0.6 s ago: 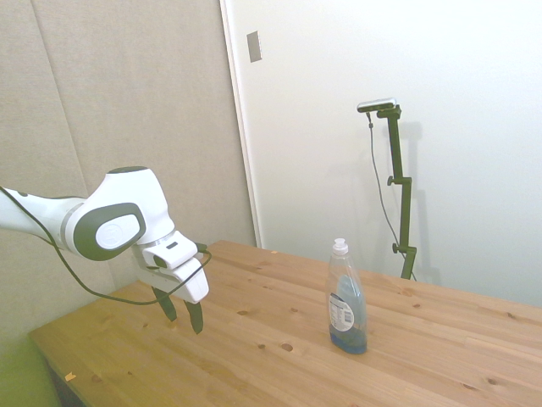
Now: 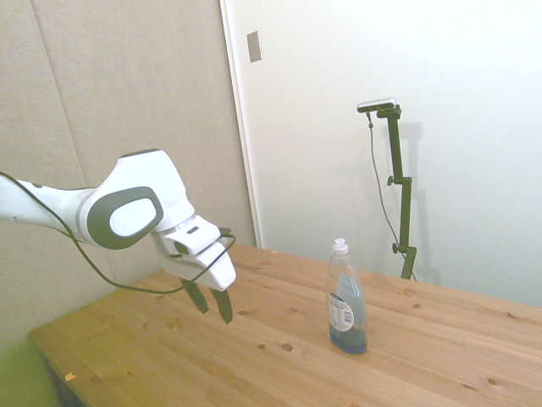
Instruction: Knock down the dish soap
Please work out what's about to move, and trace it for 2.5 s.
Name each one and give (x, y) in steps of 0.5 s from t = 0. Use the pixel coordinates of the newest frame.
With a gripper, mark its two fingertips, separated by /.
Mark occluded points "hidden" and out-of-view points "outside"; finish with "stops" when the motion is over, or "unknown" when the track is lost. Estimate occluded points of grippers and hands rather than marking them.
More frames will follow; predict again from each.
blue dish soap bottle: (346, 304) (346, 304) (346, 304) (354, 300) (376, 299) (390, 306)
gripper: (229, 316)/(206, 306) (283, 312)/(268, 307) (308, 294)/(305, 293) (345, 280)/(345, 280) (377, 263)/(377, 263) unknown

